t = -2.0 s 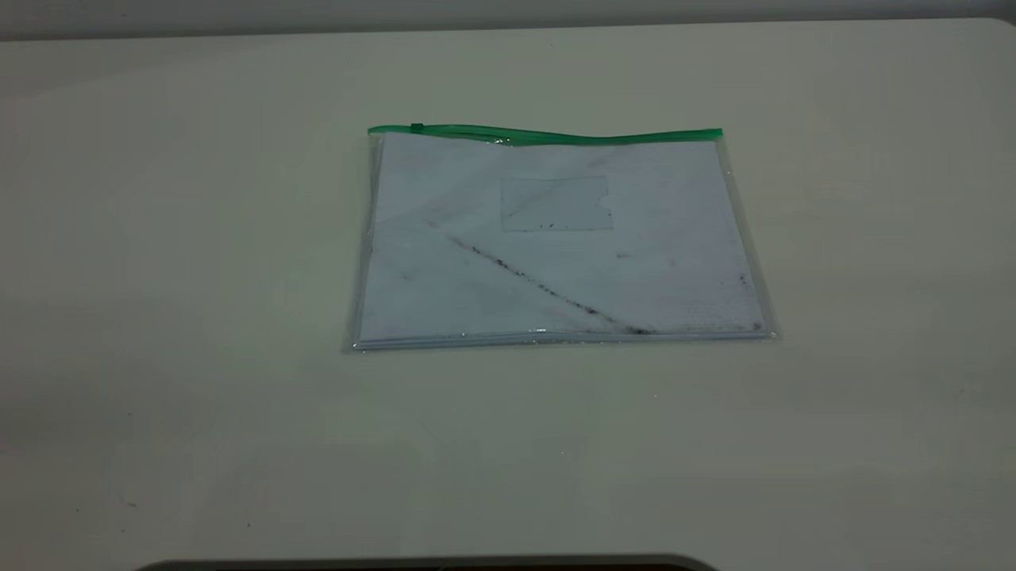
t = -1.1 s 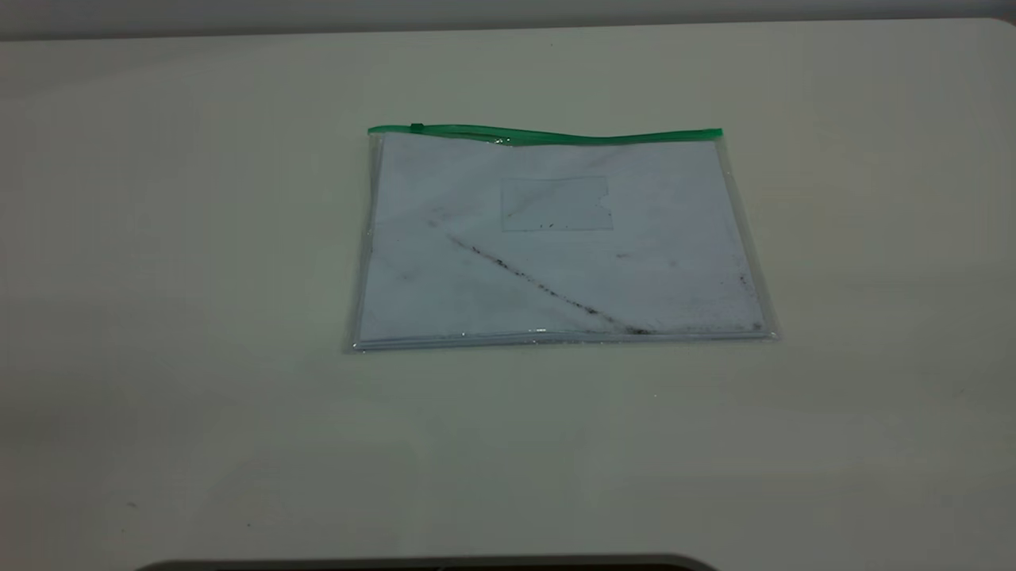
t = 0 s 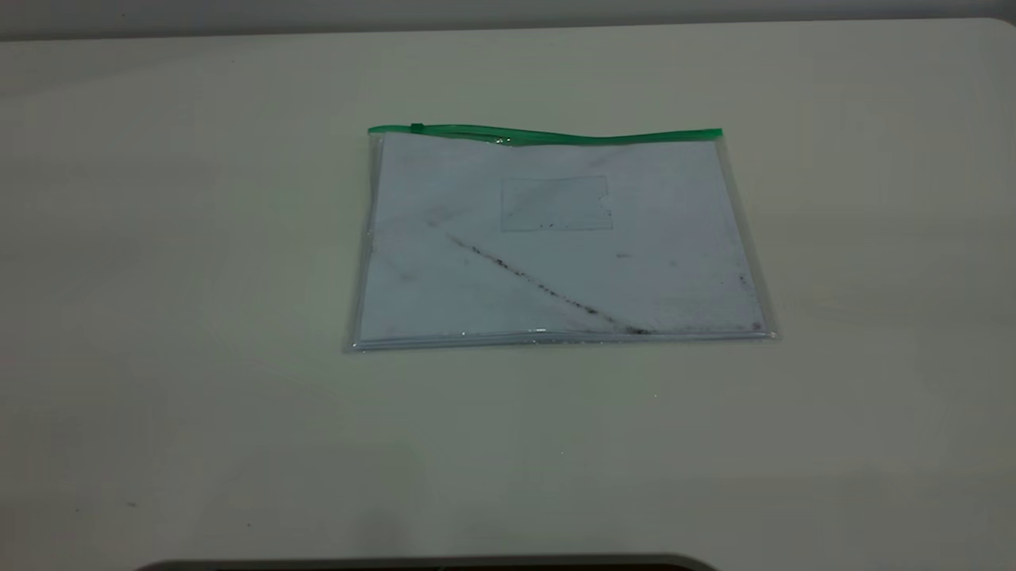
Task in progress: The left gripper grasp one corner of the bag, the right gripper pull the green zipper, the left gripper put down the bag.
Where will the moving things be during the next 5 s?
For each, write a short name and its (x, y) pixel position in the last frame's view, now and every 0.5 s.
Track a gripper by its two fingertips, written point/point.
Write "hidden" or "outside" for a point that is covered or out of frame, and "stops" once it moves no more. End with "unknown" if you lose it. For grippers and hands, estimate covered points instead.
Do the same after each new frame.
clear document bag with green zipper: (557, 238) (557, 238) (557, 238) (557, 238) (557, 238) (557, 237) (558, 231) (546, 238) (524, 255) (515, 276) (532, 272)
robot's left gripper: outside outside (117, 8)/outside (266, 67)/(309, 56) (331, 143)/(369, 133) (369, 164)/(407, 158) (417, 167)/(439, 162) (457, 105)/(458, 108) (438, 52)/(436, 56) (517, 105)/(514, 109) (548, 93)/(545, 97)
robot's right gripper: outside outside outside outside outside outside outside outside outside (658, 64)/(712, 22) (599, 75)/(652, 34)

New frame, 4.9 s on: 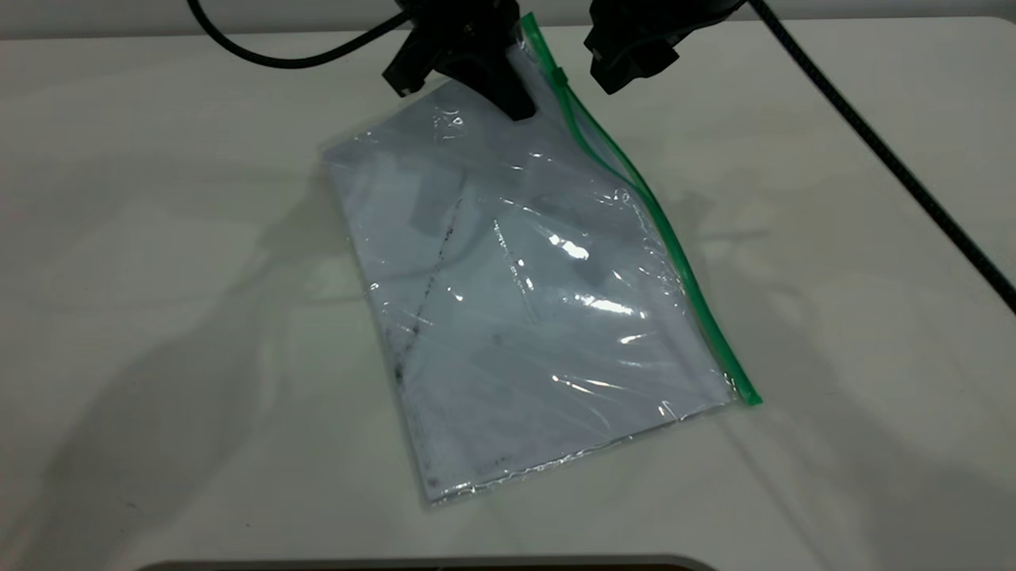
clear document bag with green zipper: (527, 276) (547, 262) (570, 260) (573, 260) (565, 250) (549, 235) (534, 225) (514, 205) (498, 175) (486, 171) (484, 173)
robot's left gripper: (539, 102)/(536, 106) (562, 89)/(559, 94) (585, 85)/(582, 89) (585, 87)/(582, 92) (575, 79)/(572, 84) (554, 49)/(551, 54) (535, 40)/(532, 44) (518, 29)/(515, 33) outside (479, 0)/(477, 5) (480, 1)/(478, 5)
robot's right gripper: (604, 73)/(656, 32) (552, 89)/(603, 45) (552, 83)/(599, 43) (569, 66)/(582, 55) (573, 61)/(578, 57) (570, 53)/(576, 49) (578, 72)/(584, 66) (595, 133)/(601, 127) (606, 165)/(616, 155) (556, 128)/(606, 86) (542, 75)/(592, 36)

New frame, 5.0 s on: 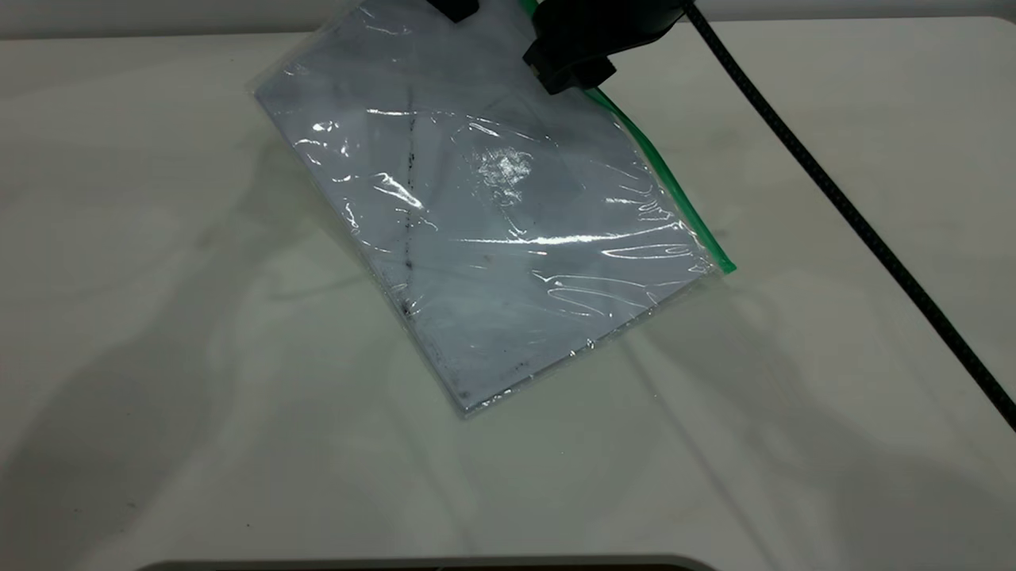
clear document bag with green zipper: (484, 173) (496, 179) (489, 183) (480, 176) (485, 178) (489, 179) (499, 184) (505, 187) (501, 187) (493, 188) (501, 191)
robot's left gripper: (480, 1)/(478, 5) (495, 5)/(493, 9) (494, 6)/(492, 11) (478, 1)/(476, 5) (478, 1)/(476, 5) (487, 4)/(485, 9) (496, 7)/(494, 11) (507, 10)/(505, 14) (505, 10)/(503, 14) stops
robot's right gripper: (544, 73)/(594, 34) (562, 68)/(583, 52) (589, 94)/(597, 88) (630, 121)/(638, 116) (606, 104)/(651, 71) (577, 81)/(619, 46) (569, 65)/(599, 40) (580, 67)/(592, 57) (587, 78)/(590, 76) (598, 103)/(602, 101) (646, 150)/(649, 148)

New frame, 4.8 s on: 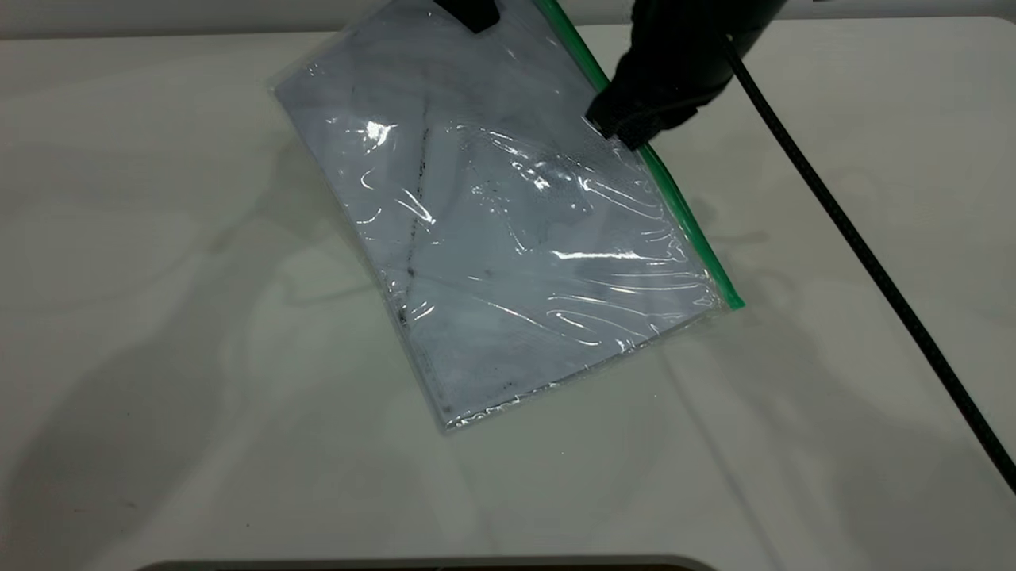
clear document bag with green zipper: (498, 189) (507, 196) (516, 203) (527, 210) (529, 216) (499, 237) (511, 270) stops
robot's left gripper: (499, 8)/(497, 12) (499, 8)/(497, 12) (503, 5)/(501, 9) (505, 4)/(503, 8) (502, 8)/(500, 12) (496, 8)/(488, 34) outside outside outside outside outside
robot's right gripper: (636, 133)/(639, 131) (664, 199)/(667, 197) (704, 258)/(707, 256) (748, 304)/(751, 302) (766, 319)/(770, 316) (736, 288)/(775, 250) (694, 91)/(740, 51) outside outside outside outside

